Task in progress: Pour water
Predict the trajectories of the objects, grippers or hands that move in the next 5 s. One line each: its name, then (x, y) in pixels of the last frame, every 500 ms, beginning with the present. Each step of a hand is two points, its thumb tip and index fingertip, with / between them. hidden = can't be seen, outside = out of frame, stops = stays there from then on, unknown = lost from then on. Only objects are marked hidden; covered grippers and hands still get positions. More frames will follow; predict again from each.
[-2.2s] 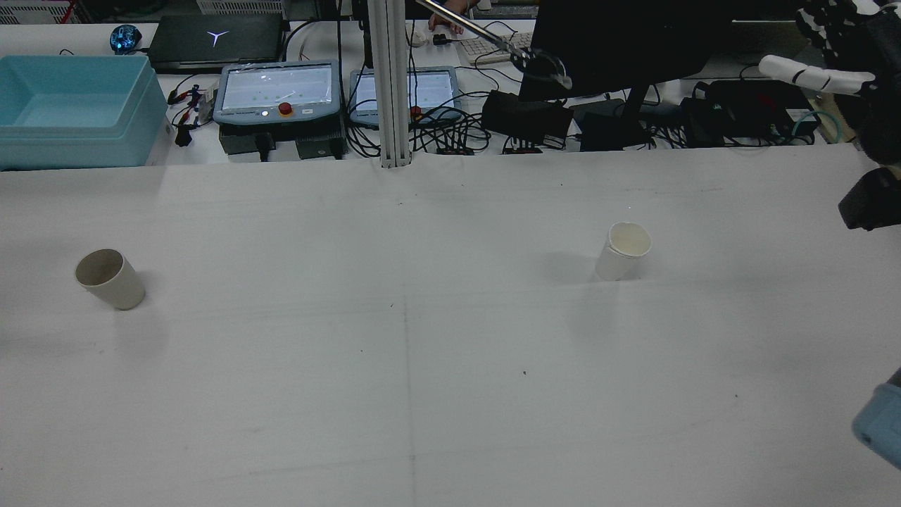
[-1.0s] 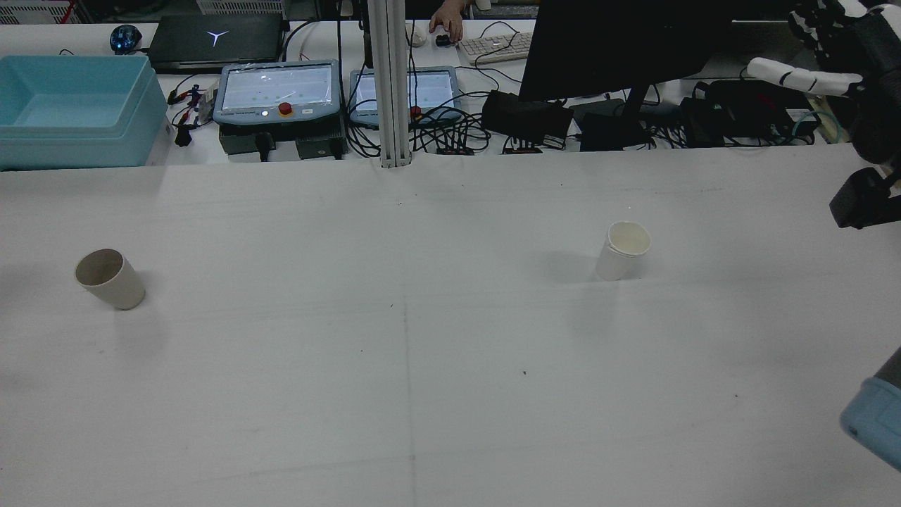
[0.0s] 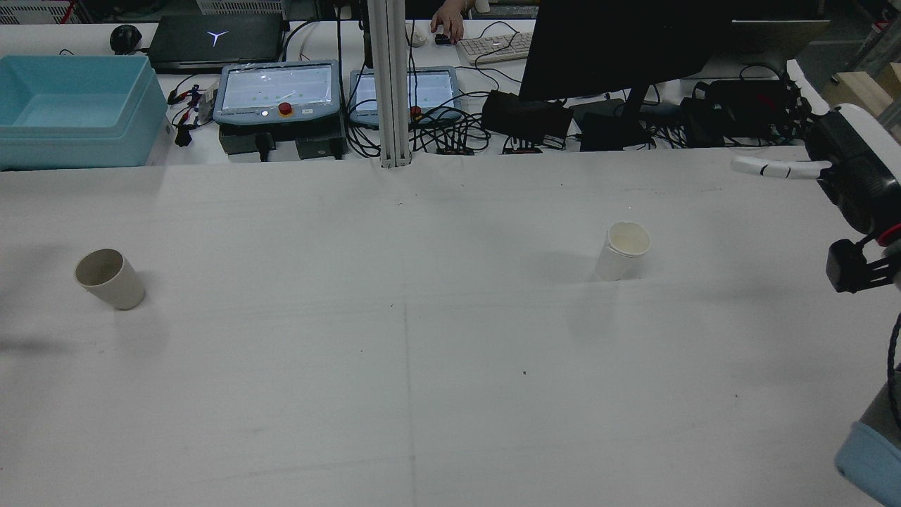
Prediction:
left robot hand: outside (52, 311)/(45, 199) (62, 310)/(57, 201) (84, 312)/(79, 205) (107, 314)/(103, 210) (123, 315)/(118, 213) (125, 317)/(130, 230) (130, 307)/(135, 251) (133, 294)/(132, 256) (133, 288)/(132, 252) (136, 278)/(136, 242)
right robot hand: (732, 163)/(791, 61) (733, 165)/(792, 64) (734, 165)/(787, 70) (738, 162)/(792, 67) (742, 158)/(799, 64) (745, 156)/(802, 62) (745, 156)/(801, 62) (746, 156)/(801, 62) (742, 157)/(797, 65) (735, 160)/(790, 69) (719, 168)/(769, 81)

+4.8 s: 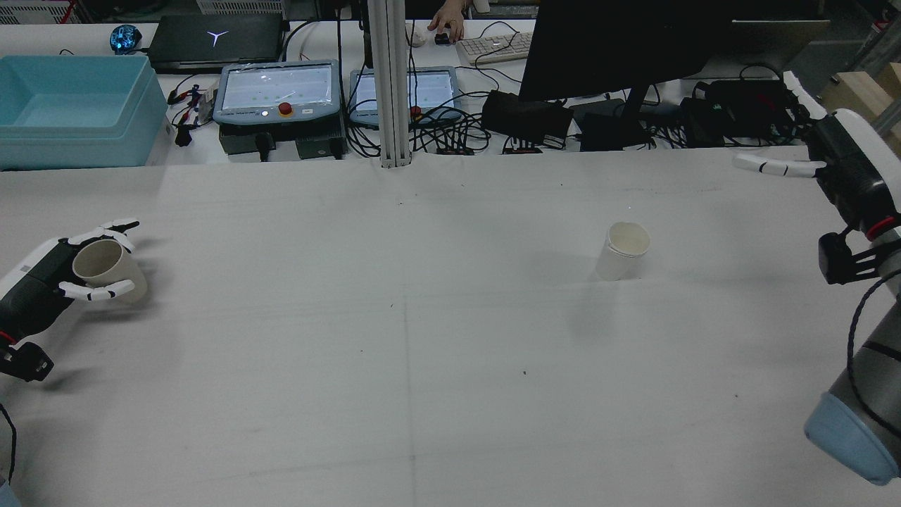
beige paper cup: (108, 270) (114, 256) stops
left robot hand: (132, 284)/(132, 249) (140, 271)/(140, 235) stops
right robot hand: (732, 161)/(787, 72) (705, 175)/(751, 90) (682, 209)/(718, 138) (663, 240)/(694, 173) (658, 255)/(689, 189) (668, 255)/(709, 190) (659, 268)/(707, 201) (643, 280)/(695, 211) (628, 274)/(675, 206) (617, 267)/(659, 199) (614, 268)/(655, 199)

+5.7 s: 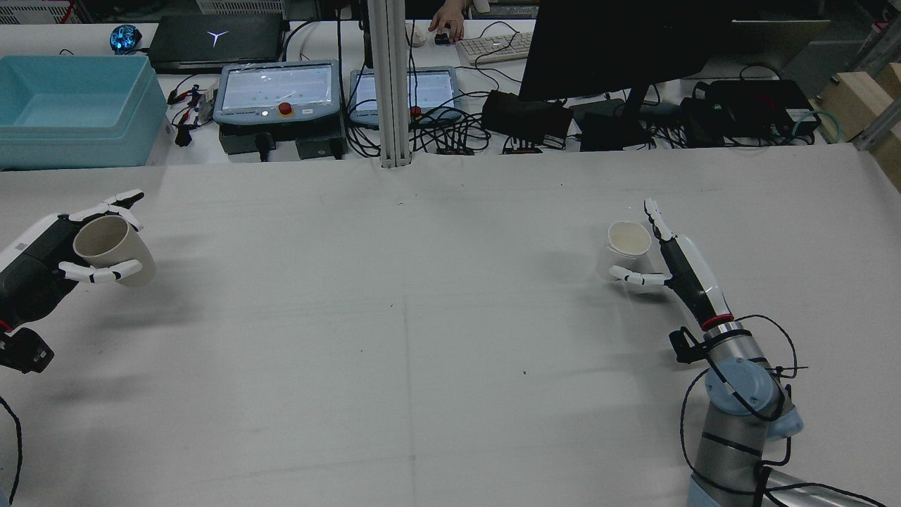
beige paper cup: (114, 251) (113, 249) (114, 249) (114, 249) (114, 249) (114, 249) (156, 252) (220, 255) (299, 259) (351, 272) (384, 296)
white paper cup: (624, 251) (622, 250) (619, 249) (620, 250) (622, 252) (627, 258) (630, 240) (632, 210) (615, 184) (571, 158) (529, 163)
left robot hand: (141, 265)/(141, 230) (140, 263)/(141, 228) (141, 263)/(141, 228) (141, 263)/(142, 228) (141, 264)/(142, 228) (141, 265)/(142, 228) (182, 269)/(184, 231) (244, 276)/(247, 236) (324, 283)/(327, 242) (376, 300)/(381, 258) (407, 327)/(416, 282)
right robot hand: (611, 270)/(649, 200) (602, 270)/(636, 201) (595, 268)/(630, 200) (597, 268)/(628, 202) (599, 268)/(619, 217) (601, 269)/(617, 228) (600, 249)/(619, 211) (599, 218)/(619, 181) (578, 195)/(602, 155) (528, 178)/(556, 127) (485, 188)/(515, 124)

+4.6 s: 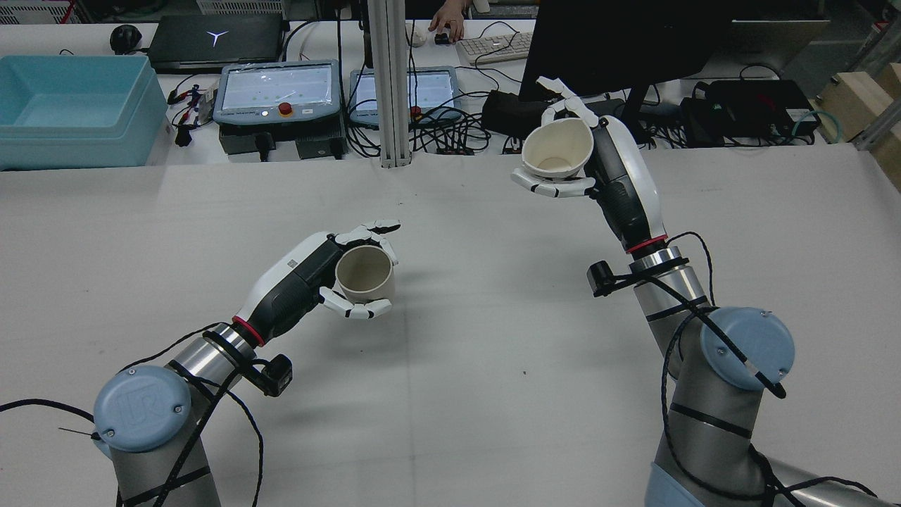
beige paper cup: (366, 276) (390, 301) (400, 312) (407, 318) (410, 320) (407, 315) (378, 286) (329, 270) (240, 255) (145, 264) (68, 276)
white paper cup: (559, 151) (526, 164) (522, 182) (516, 196) (513, 201) (530, 193) (585, 165) (602, 207) (601, 172) (586, 147) (576, 143)
left robot hand: (390, 304)/(396, 262) (412, 332)/(422, 287) (423, 343)/(433, 298) (430, 349)/(439, 304) (432, 350)/(442, 305) (430, 343)/(440, 300) (402, 314)/(410, 270) (354, 297)/(360, 255) (265, 277)/(270, 237) (170, 281)/(172, 243) (92, 289)/(90, 254)
right robot hand: (514, 173)/(543, 120) (482, 192)/(512, 124) (495, 216)/(502, 136) (504, 233)/(489, 144) (508, 238)/(480, 145) (529, 231)/(496, 143) (559, 196)/(550, 124) (611, 199)/(610, 138) (646, 210)/(647, 159) (658, 206)/(662, 164) (659, 200)/(664, 160)

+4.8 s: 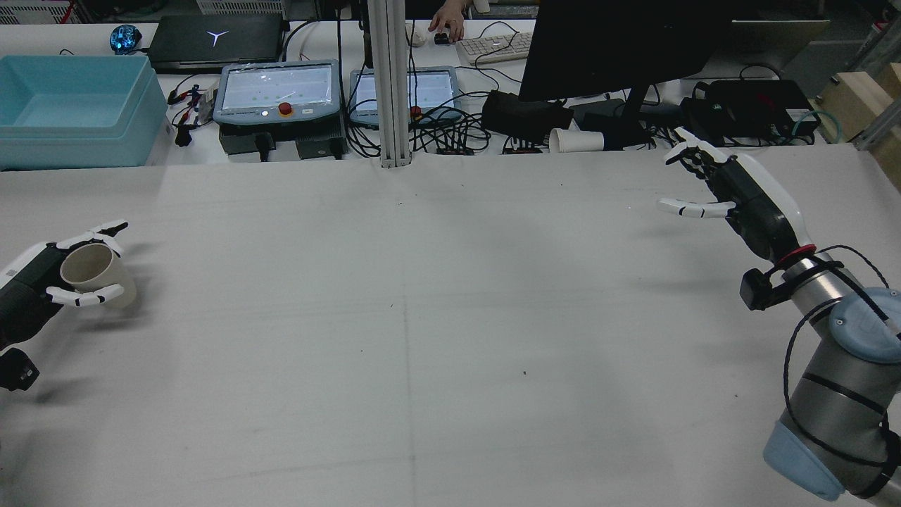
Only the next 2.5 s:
beige paper cup: (99, 276) (40, 277) (28, 286) (16, 296) stops
left robot hand: (122, 290)/(122, 254) (64, 289)/(61, 254) (50, 298)/(46, 263) (35, 307)/(31, 272) (36, 312)/(32, 269) (4, 328)/(6, 234)

